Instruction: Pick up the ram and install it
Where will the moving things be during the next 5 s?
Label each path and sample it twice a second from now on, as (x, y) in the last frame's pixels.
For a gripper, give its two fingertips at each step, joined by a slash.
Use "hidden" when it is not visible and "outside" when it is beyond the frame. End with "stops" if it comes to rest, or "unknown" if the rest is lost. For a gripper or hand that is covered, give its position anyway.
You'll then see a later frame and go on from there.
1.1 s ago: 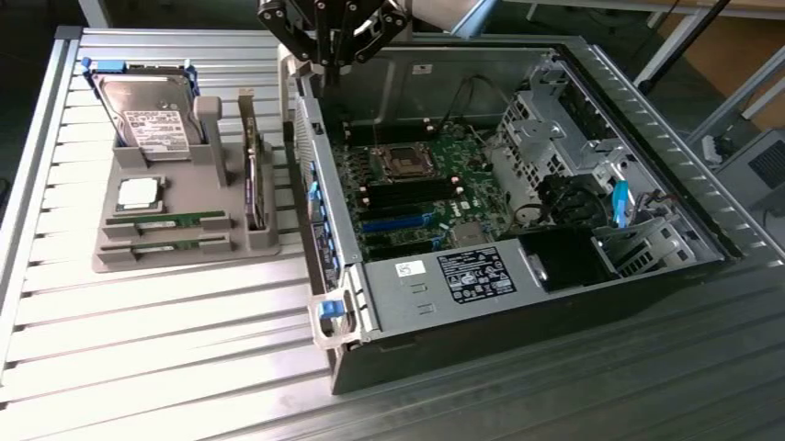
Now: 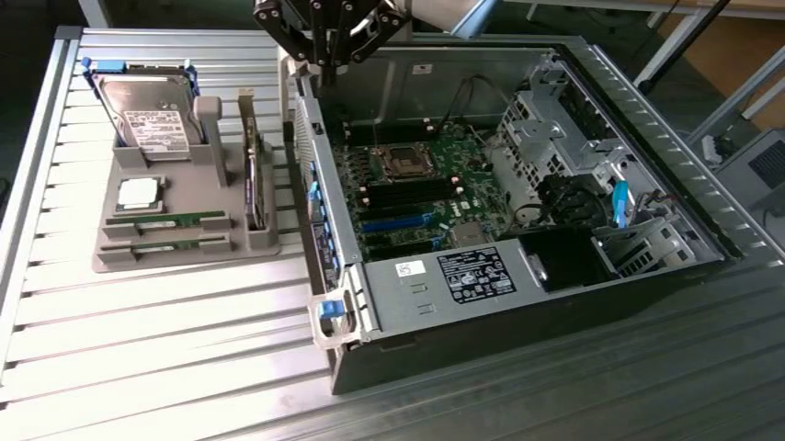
gripper: (329, 90)/(329, 90) (326, 90)/(326, 90) (324, 90)/(324, 90) (321, 91)/(321, 91) (316, 91)/(316, 91) (307, 91)/(307, 91) (298, 91)/(298, 91) (291, 92)/(291, 92) (283, 92)/(283, 92) (277, 92)/(277, 92) (270, 92)/(270, 92)

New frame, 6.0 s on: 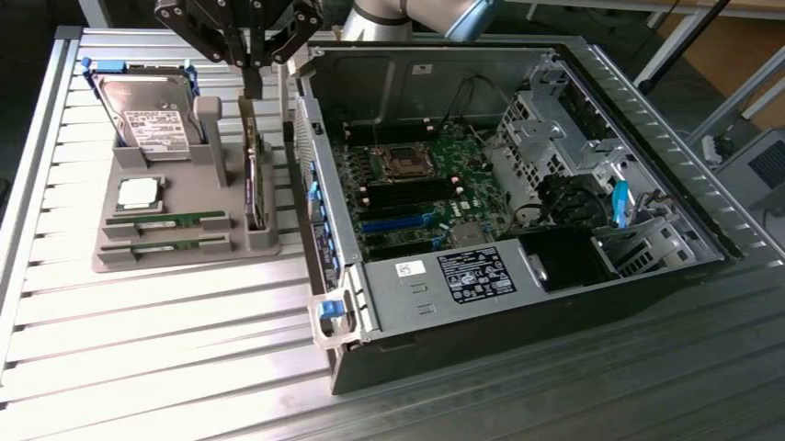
gripper: (258, 93)/(258, 93) (251, 93)/(251, 93) (244, 93)/(244, 93) (235, 93)/(235, 93) (225, 94)/(225, 94) (215, 94)/(215, 94) (208, 94)/(208, 94) (202, 95)/(202, 95) (187, 95)/(187, 95) (170, 96)/(170, 96) (167, 96)/(167, 96)

